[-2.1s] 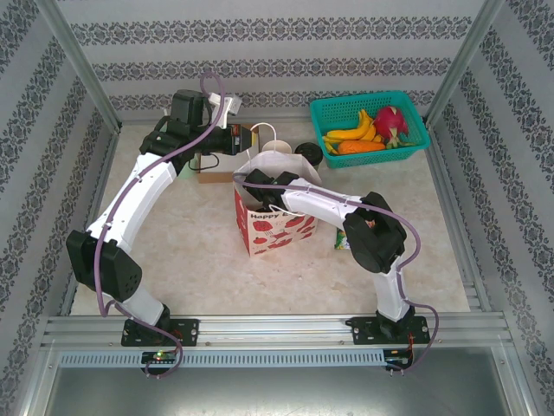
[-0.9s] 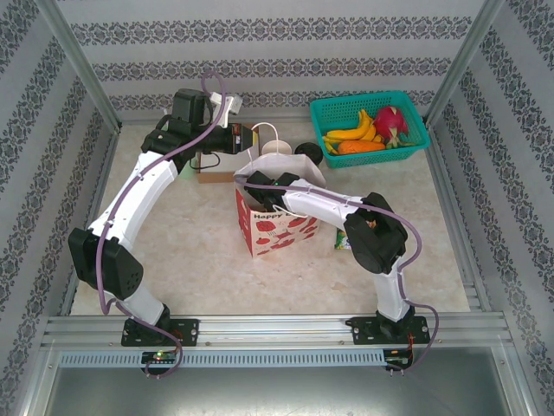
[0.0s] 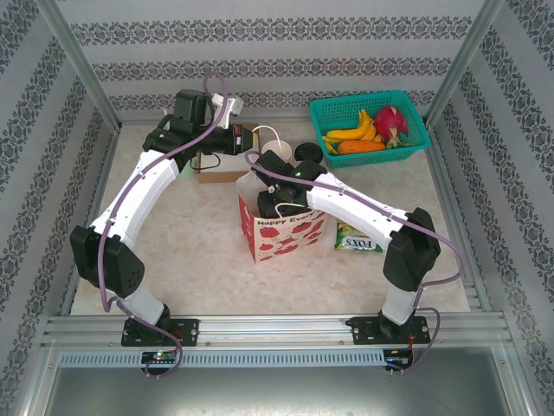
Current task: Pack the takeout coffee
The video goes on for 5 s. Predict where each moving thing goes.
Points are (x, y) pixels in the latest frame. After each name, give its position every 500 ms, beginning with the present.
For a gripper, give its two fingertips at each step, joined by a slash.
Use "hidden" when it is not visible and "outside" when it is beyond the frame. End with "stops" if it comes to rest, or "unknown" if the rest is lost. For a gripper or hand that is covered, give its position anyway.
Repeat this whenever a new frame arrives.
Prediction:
red and white paper bag: (282, 209) (283, 209) (283, 210) (283, 210) (283, 210) (282, 210) (278, 209) (273, 207) (263, 205) (248, 202) (240, 195)
brown cardboard cup carrier: hidden hidden hidden hidden hidden hidden hidden (273, 223) (269, 220) hidden (243, 209)
robot's left gripper: (256, 140)/(256, 140) (256, 140)/(256, 141) (256, 141)/(256, 141) (257, 142)/(258, 142) (258, 142)/(258, 142) (258, 142)/(258, 142) (258, 143)/(259, 143) (261, 141)/(261, 141) (246, 134)/(255, 135) (150, 131)/(184, 120) (130, 184)/(156, 159)
robot's right gripper: (267, 211)/(281, 208) (262, 194)/(281, 191) (259, 182)/(284, 176) (269, 169)/(293, 150) (278, 172)/(289, 148) (278, 179)/(283, 159) (277, 178)/(279, 167) (277, 171)/(278, 170) (271, 175)/(272, 174) (263, 174)/(264, 174) (259, 174)/(260, 174)

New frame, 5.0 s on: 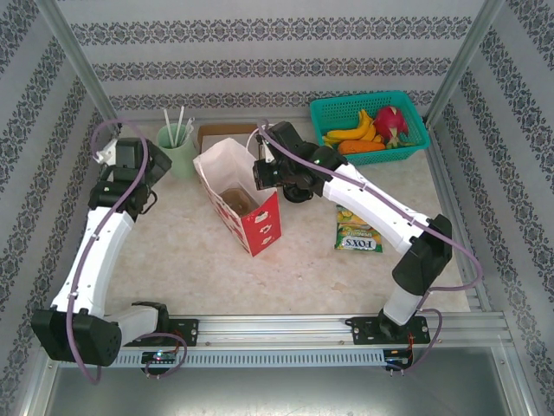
red and white paper bag: (240, 195) (242, 187) stops
brown cardboard cup carrier: (243, 209) (245, 200) stops
robot's left gripper: (130, 183)/(156, 158) (162, 215)/(184, 192) (178, 215)/(201, 193) (183, 215)/(205, 194) (188, 215)/(211, 194) (188, 215)/(211, 194) (188, 214)/(211, 193) (186, 212)/(209, 191) (180, 204)/(203, 182) (159, 202)/(182, 178) (156, 203)/(179, 179)
robot's right gripper: (259, 174)/(260, 174) (263, 170)/(264, 170) (263, 171)/(264, 171) (264, 170)/(266, 170) (264, 170)/(267, 170) (264, 167)/(268, 168) (259, 171)/(264, 172) (249, 169)/(280, 166) (283, 155)/(318, 150) (322, 157)/(352, 165) (309, 155)/(337, 162)

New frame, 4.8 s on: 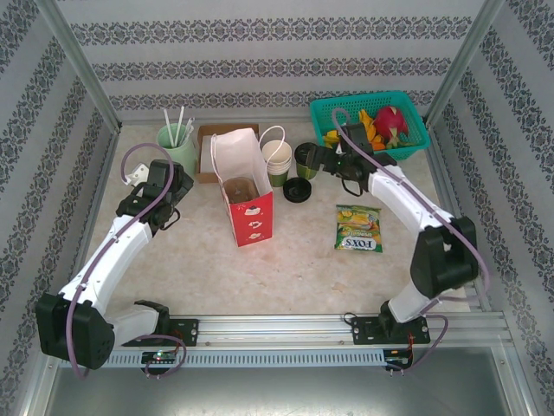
green coffee cup with black lid: (307, 160) (307, 160) (307, 160) (307, 160) (306, 159) (305, 159) (309, 164) (316, 173) (323, 181) (321, 192) (312, 202)
robot's right gripper: (314, 159)/(342, 167) (302, 155)/(330, 160) (299, 152)/(327, 158) (298, 148)/(324, 155) (301, 149)/(327, 158) (297, 151)/(323, 161) (299, 151)/(320, 159) (302, 152)/(322, 160) (315, 168)/(335, 175) (314, 188)/(334, 194) (294, 206)/(316, 208)

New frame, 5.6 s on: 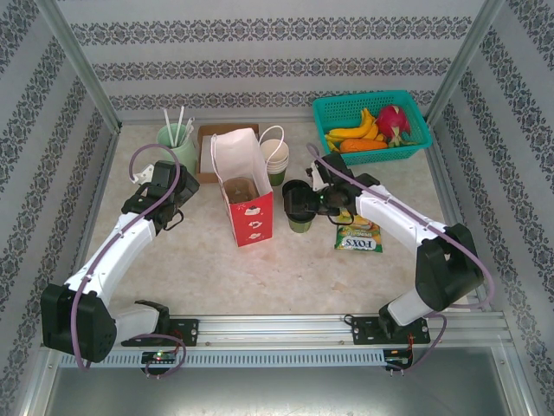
green coffee cup with black lid: (300, 214) (300, 214) (299, 214) (299, 214) (299, 213) (300, 213) (301, 214) (309, 215) (324, 215) (331, 211) (325, 202)
robot's left gripper: (162, 204)/(186, 182) (162, 204)/(187, 182) (163, 204)/(187, 183) (164, 205)/(188, 184) (164, 205)/(188, 184) (164, 205)/(188, 184) (164, 205)/(188, 184) (165, 199)/(190, 179) (175, 135)/(204, 127) (210, 117)/(232, 126) (229, 132)/(235, 135)
robot's right gripper: (288, 207)/(315, 209) (287, 209)/(316, 209) (287, 210)/(316, 208) (287, 210)/(316, 208) (284, 211)/(314, 209) (286, 213)/(316, 209) (288, 215)/(316, 210) (294, 216)/(320, 212) (315, 216)/(342, 213) (321, 214)/(349, 211) (319, 209)/(349, 204)

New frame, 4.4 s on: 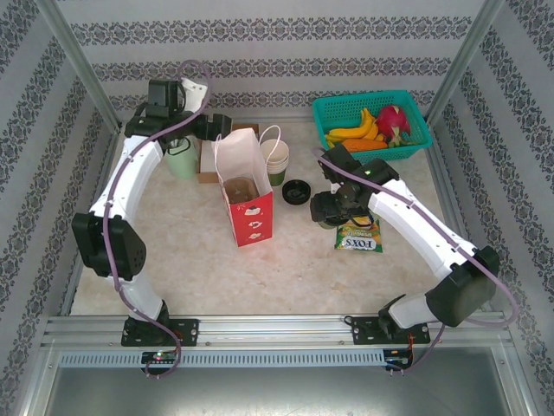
red and white paper bag: (243, 185) (244, 185) (254, 198) (255, 199) (255, 202) (253, 204) (251, 206) (252, 209) stops
green coffee cup with black lid: (331, 212) (330, 208) (306, 180) (277, 175) (256, 180) (251, 188) (253, 192) (253, 199) (254, 207) (256, 213) (259, 214)
brown cardboard cup carrier: (242, 198) (242, 198) (250, 210) (253, 213) (254, 216) (253, 218) (252, 221) (253, 225) (254, 226) (255, 225) hidden
robot's left gripper: (206, 117)/(229, 124) (227, 130)/(234, 134) (237, 145)/(242, 147) (235, 154)/(240, 154) (232, 153)/(244, 154) (223, 148)/(239, 151) (218, 158)/(235, 161) (209, 160)/(226, 163) (213, 165)/(223, 167) (230, 161)/(230, 161) (238, 157)/(238, 157)
robot's right gripper: (321, 214)/(349, 211) (322, 212)/(351, 208) (300, 188)/(328, 182) (273, 180)/(301, 171) (245, 187)/(272, 178) (238, 196)/(265, 190) (244, 196)/(272, 189) (246, 203)/(272, 193) (246, 209)/(271, 196) (246, 215)/(271, 201) (252, 219)/(277, 205)

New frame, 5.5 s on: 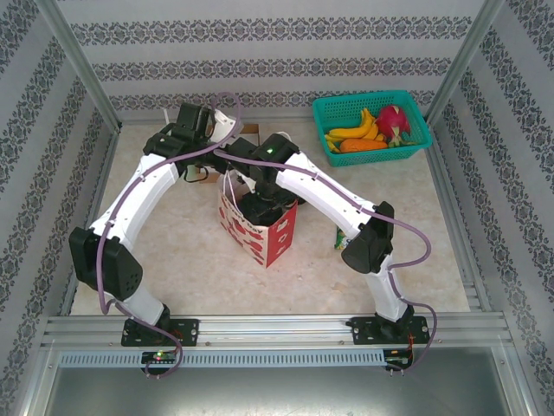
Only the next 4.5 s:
robot's left gripper: (240, 159)/(240, 159) (233, 160)/(238, 164) (223, 165)/(229, 169) stops

